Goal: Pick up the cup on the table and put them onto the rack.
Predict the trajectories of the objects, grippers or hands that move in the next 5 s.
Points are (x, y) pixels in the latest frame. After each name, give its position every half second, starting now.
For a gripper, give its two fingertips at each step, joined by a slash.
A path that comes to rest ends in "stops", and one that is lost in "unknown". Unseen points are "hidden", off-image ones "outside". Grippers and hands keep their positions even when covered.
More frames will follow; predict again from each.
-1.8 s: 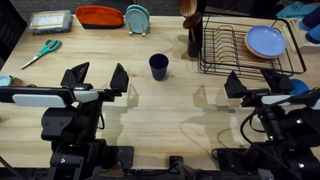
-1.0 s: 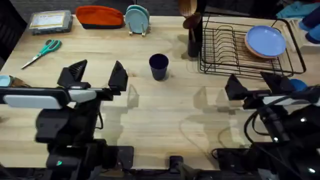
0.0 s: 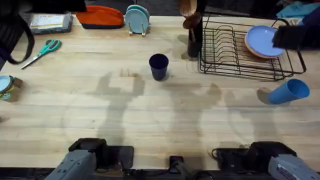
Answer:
robot's right gripper: (279, 32)/outside (272, 27)/(312, 27) (308, 38)/outside outside outside (317, 49)/outside (303, 53)/outside (290, 60)/outside (278, 69)/(309, 80) (268, 75)/(296, 85) (265, 77)/(291, 87)

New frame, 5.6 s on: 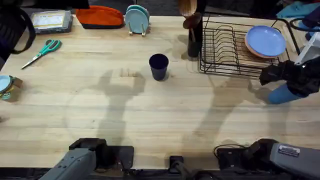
light blue plastic cup: (289, 92) (289, 95) (288, 99) (295, 94) (305, 67) (267, 54) (229, 42) (221, 51) (218, 53) (215, 53) (214, 53)
robot's right gripper: (265, 81)/(283, 88) (271, 83)/(277, 86) (275, 86)/(275, 86) (286, 91)/(286, 91) (300, 57)/(300, 57) (237, 31)/(237, 31) (221, 38)/(221, 38) (212, 47)/(212, 47) (209, 50)/(209, 50) (207, 51)/(211, 49) (206, 50)/(212, 49)

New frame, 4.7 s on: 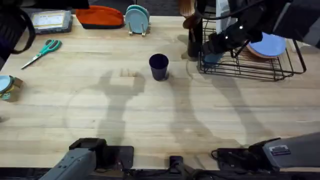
robot's right gripper: (206, 50)/(212, 49) (206, 48)/(212, 47) (209, 43)/(214, 42) (210, 40)/(216, 39) (212, 49)/(218, 48) (209, 52)/(215, 51) (211, 52)/(217, 50) (213, 45)/(221, 42) (222, 38)/(253, 27) (262, 22)/(307, 10) outside

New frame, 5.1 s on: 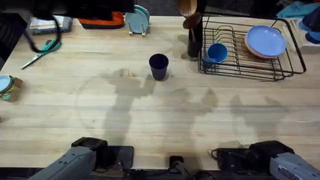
dark purple plastic cup: (158, 66) (158, 66) (158, 66) (158, 66) (158, 66) (158, 66) (157, 64) (158, 58) (159, 35) (193, 31) (220, 32)
robot's left gripper: outside/(126, 2) (130, 34)/(159, 33) (131, 54)/(157, 53) (134, 58)/(158, 57) (137, 61)/(158, 61) (143, 61)/(153, 60) (148, 60)/(149, 60) (150, 53)/(150, 53) (149, 31)/(149, 31) (184, 24)/(184, 24) (211, 22)/(211, 22)

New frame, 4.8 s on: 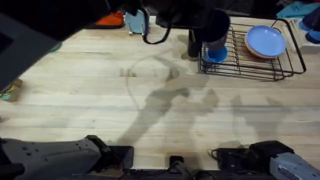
dark purple plastic cup: (214, 28) (228, 37) (227, 39) (230, 43) hidden hidden hidden hidden hidden hidden hidden
robot's left gripper: (202, 24)/(202, 24) (218, 31)/(218, 31) (218, 33)/(218, 33) (219, 34)/(219, 34) (220, 38)/(220, 38) (217, 39)/(217, 39) (216, 41)/(216, 41) (215, 45)/(215, 45) (215, 45)/(215, 45) (213, 47)/(213, 47) (208, 49)/(214, 51)

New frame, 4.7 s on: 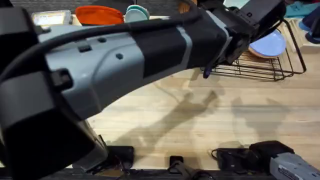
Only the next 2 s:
robot's left gripper: (212, 49)/(212, 49) (207, 49)/(215, 51) (205, 47)/(217, 50) (188, 31)/(217, 35) (116, 13)/(151, 13)

